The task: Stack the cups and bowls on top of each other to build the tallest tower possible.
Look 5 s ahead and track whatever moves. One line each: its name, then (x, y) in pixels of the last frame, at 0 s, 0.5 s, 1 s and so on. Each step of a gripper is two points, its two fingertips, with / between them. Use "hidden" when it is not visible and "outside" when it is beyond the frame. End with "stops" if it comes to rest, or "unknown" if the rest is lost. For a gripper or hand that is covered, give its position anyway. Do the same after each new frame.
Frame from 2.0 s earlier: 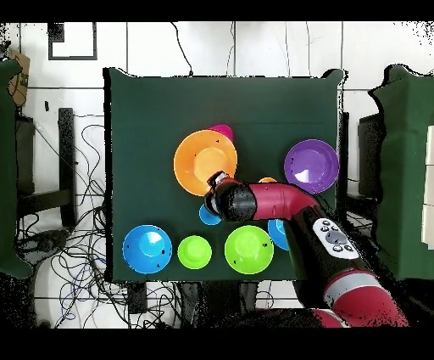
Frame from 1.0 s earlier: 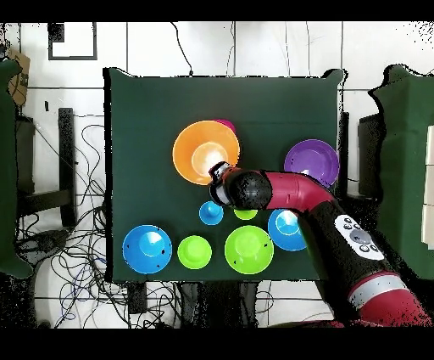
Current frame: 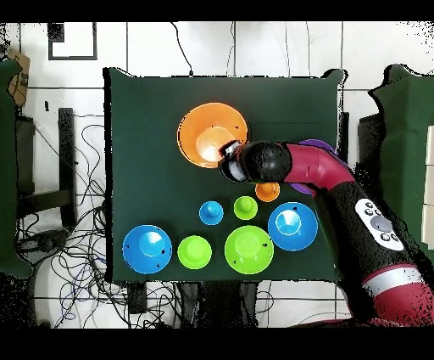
large orange bowl: (212, 135) (222, 122) (228, 117) (230, 124) (211, 138) (197, 142) (197, 141) (191, 127) (181, 115) (192, 124) (212, 133)
small pink bowl: (220, 133) (220, 133) (220, 134) (218, 141) stops
gripper: (229, 161)/(229, 161) (236, 148)/(236, 148) (239, 141)/(239, 141) (242, 150)/(242, 150) (231, 162)/(231, 162) (217, 165)/(217, 165) (215, 168)/(215, 168) (224, 146)/(224, 146) (213, 124)/(213, 124) (215, 135)/(215, 135) (228, 156)/(228, 156)

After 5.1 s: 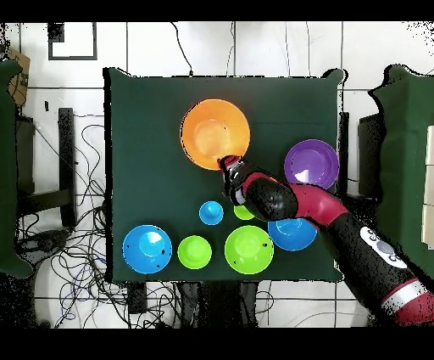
large orange bowl: (214, 134) (193, 137) (189, 141) (203, 140) (213, 135) (199, 137) (189, 141) (199, 141) (206, 141) (208, 143) (207, 147)
small pink bowl: (218, 142) (217, 139) (210, 138) (219, 136) stops
gripper: (223, 161)/(223, 161) (201, 164)/(201, 164) (197, 167)/(197, 167) (217, 169)/(217, 169) (230, 161)/(230, 161) (215, 163)/(215, 163) (209, 162)/(209, 162) (220, 163)/(220, 163) (225, 165)/(225, 165) (226, 167)/(226, 167) (226, 170)/(226, 170)

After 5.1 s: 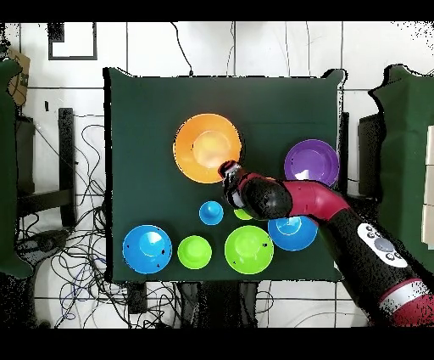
large orange bowl: (207, 148) (203, 150) (204, 145) (215, 139) (224, 133) (223, 128) (219, 126) (216, 131) (215, 141) stops
small pink bowl: (222, 137) (219, 135) (222, 133) (224, 131) (225, 129) (224, 127) stops
gripper: (227, 169)/(227, 169) (226, 166)/(226, 166) (227, 163)/(227, 163) (236, 159)/(236, 159) (244, 154)/(244, 154) (242, 150)/(242, 150) (234, 149)/(234, 149) (234, 154)/(234, 154) (240, 161)/(240, 161) stops

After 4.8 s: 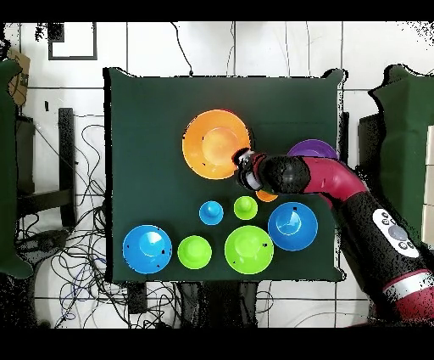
large orange bowl: (216, 144) (216, 143) (219, 134) (226, 117) (228, 113) (229, 115) (225, 121) (221, 124) (216, 129) (211, 136) (209, 139)
small pink bowl: (222, 126) (222, 125) (221, 126) (217, 135) (216, 137) (216, 137) hidden hidden hidden hidden hidden
gripper: (240, 162)/(240, 162) (240, 161)/(240, 161) (242, 154)/(242, 154) (237, 143)/(237, 143) (238, 139)/(238, 139) (239, 142)/(239, 142) (236, 149)/(236, 149) (234, 151)/(234, 151) (232, 153)/(232, 153) (233, 157)/(233, 157) (232, 159)/(232, 159)

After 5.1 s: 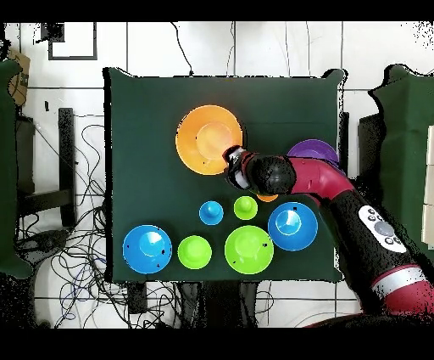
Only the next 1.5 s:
large orange bowl: (209, 139) (211, 140) (219, 139) (232, 128)
gripper: (232, 159)/(232, 159) (235, 159)/(235, 159) (240, 160)/(240, 160) (249, 153)/(249, 153)

